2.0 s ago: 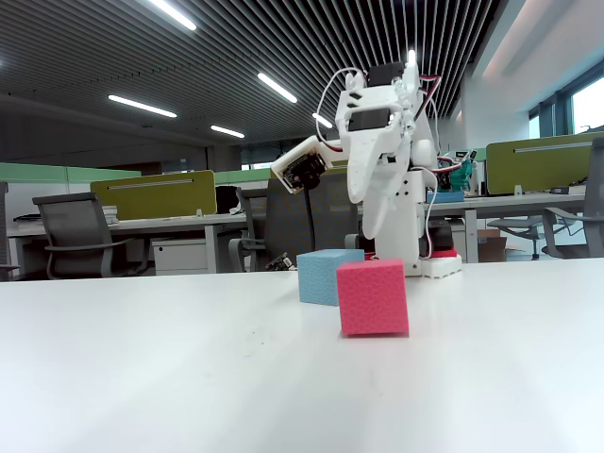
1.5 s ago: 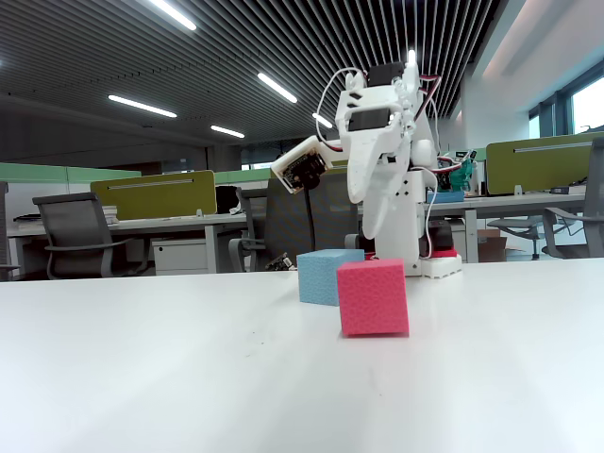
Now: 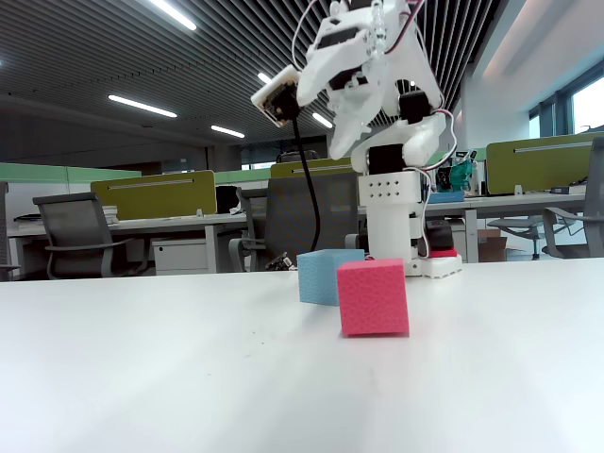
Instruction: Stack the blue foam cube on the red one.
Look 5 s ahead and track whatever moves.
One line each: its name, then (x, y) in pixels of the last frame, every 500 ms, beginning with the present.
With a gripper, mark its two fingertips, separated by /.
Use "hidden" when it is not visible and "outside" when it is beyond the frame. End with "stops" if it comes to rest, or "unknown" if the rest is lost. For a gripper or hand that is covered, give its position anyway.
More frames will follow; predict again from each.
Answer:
blue foam cube: (330, 277) (330, 277) (330, 277) (330, 277) (330, 277) (330, 277) (330, 277) (330, 276) (324, 222) (317, 156) (336, 154)
white robot gripper: (335, 158)/(302, 104) (312, 170)/(324, 138) (314, 195)/(352, 174) (310, 220)/(360, 206) (298, 239)/(346, 229) (303, 257)/(351, 247) (306, 270)/(353, 265) (310, 268)/(351, 269) (314, 213)/(335, 211) (317, 146)/(315, 139) (335, 150)/(329, 142)

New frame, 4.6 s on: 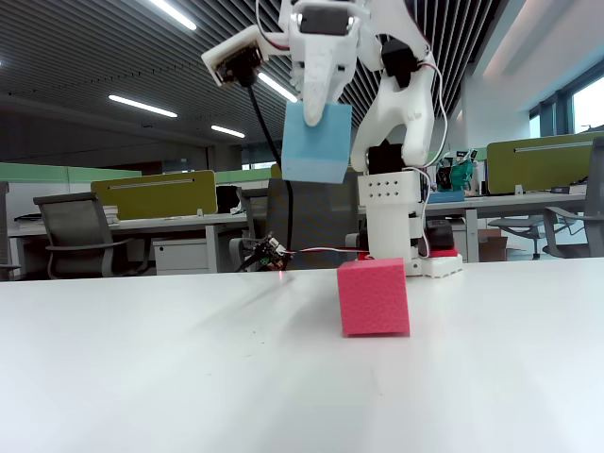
blue foam cube: (316, 143) (341, 157) (362, 204) (361, 224) (362, 234) (358, 233) (351, 225) (350, 226) (352, 233) stops
white robot gripper: (318, 133)/(311, 125) (339, 154)/(334, 146) (358, 203)/(355, 201) (357, 220)/(354, 221) (358, 229)/(355, 231) (355, 229)/(350, 231) (348, 224)/(342, 224) (347, 226)/(342, 226) (350, 232)/(343, 231) (356, 226)/(343, 218) (363, 179)/(352, 132)

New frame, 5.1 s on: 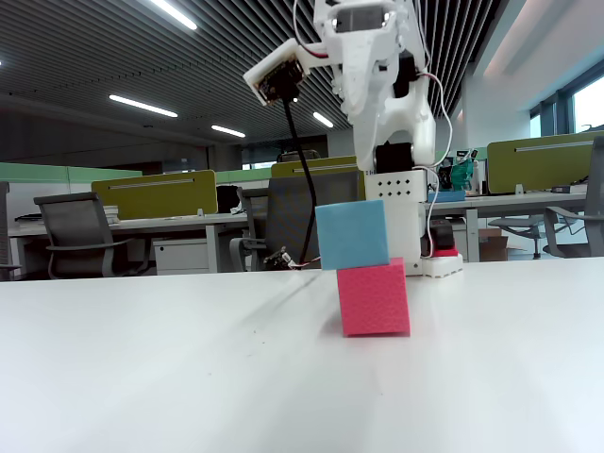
white robot gripper: (364, 170)/(354, 114) (364, 173)/(358, 130) (361, 207)/(354, 174) (360, 222)/(348, 193) (362, 229)/(349, 199) stops

